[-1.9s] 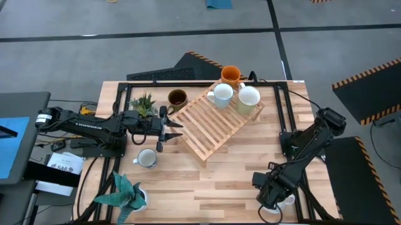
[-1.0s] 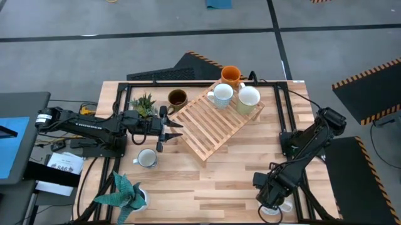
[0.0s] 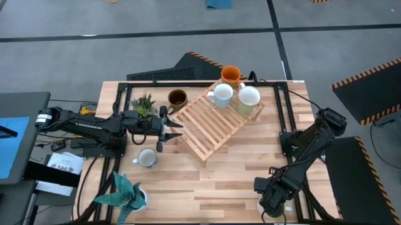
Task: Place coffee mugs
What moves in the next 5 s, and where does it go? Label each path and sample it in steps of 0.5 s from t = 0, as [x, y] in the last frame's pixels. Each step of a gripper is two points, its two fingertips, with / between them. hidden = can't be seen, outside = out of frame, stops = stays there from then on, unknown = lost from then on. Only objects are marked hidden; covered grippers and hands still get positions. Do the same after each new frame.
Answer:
white mug with green interior: [273, 206] [267, 206] [251, 198] [233, 143] [230, 127] [230, 123] stops
robot's left gripper: [184, 127]/[183, 133] [184, 128]/[183, 134] [176, 127]/[176, 134] stops
robot's right gripper: [270, 198]/[271, 191] [268, 195]/[269, 192] [251, 186]/[251, 185] [234, 128]/[235, 127] [240, 114]/[240, 113] [235, 114]/[236, 113] [237, 111]/[238, 109] [234, 106]/[236, 103] [230, 102]/[230, 102] [229, 102]/[229, 102] [226, 101]/[226, 101]

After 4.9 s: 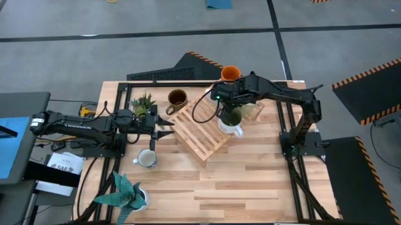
robot's right gripper: [226, 102]/[226, 101] [221, 102]/[221, 102] [216, 130]/[216, 130] [217, 128]/[217, 128] [224, 125]/[224, 125] [223, 124]/[223, 123] [223, 121]/[223, 121] [222, 123]/[223, 123] [231, 137]/[231, 137] [232, 143]/[232, 143] [232, 143]/[232, 142]

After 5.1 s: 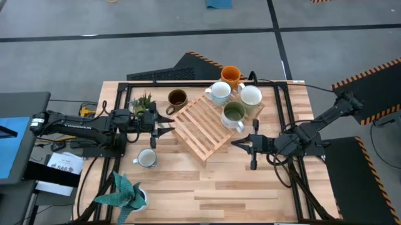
olive brown mug: [177, 101] [177, 101] [177, 101] [177, 102] [176, 104] [185, 107] [193, 111] [199, 111] [203, 111] [204, 108] [203, 107]
robot's left gripper: [175, 121]/[175, 127] [169, 89]/[172, 93] [170, 94]/[173, 97] [168, 97]/[172, 100] [170, 97]/[170, 97] [170, 74]/[170, 74] [188, 95]/[188, 95] [202, 98]/[202, 98] [202, 99]/[202, 99] [201, 95]/[201, 97] [199, 90]/[201, 96]

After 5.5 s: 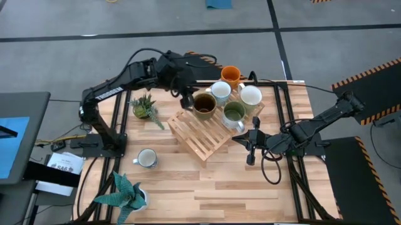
blue patterned mug with dark rim: [147, 159] [147, 159] [147, 159] [147, 159] [147, 159] [147, 159] [147, 158] [147, 158] [167, 148] [192, 136] [203, 132]
robot's left gripper: [197, 82]/[199, 89] [188, 102]/[189, 109] [174, 114]/[174, 122] [168, 146]/[166, 153] [155, 148]/[153, 154] [155, 149]/[153, 155] [157, 150]/[154, 156] [157, 150]/[155, 155] [166, 141]/[166, 142] [192, 125]/[192, 125] [207, 122]/[206, 122]

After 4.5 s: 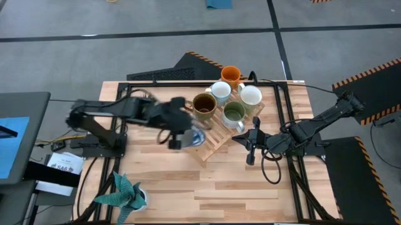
blue patterned mug with dark rim: [192, 136] [203, 132] [206, 131] [208, 129] stops
robot's left gripper: [192, 125]/[192, 125] [207, 122]/[206, 122] [209, 121]/[209, 122] [213, 116]/[212, 122] [214, 114]/[213, 122] [214, 114]/[213, 122] [214, 106]/[214, 115] [206, 108]/[205, 118] [192, 116]/[192, 126] [168, 122]/[168, 131] [162, 127]/[162, 136]

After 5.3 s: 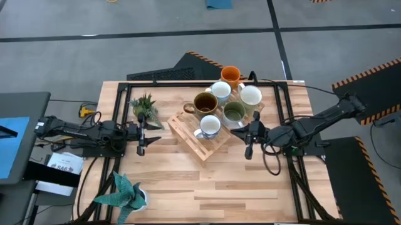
robot's right gripper: [230, 132]/[231, 131] [244, 133]/[244, 132] [256, 133]/[256, 132] [254, 137]/[254, 137] stops

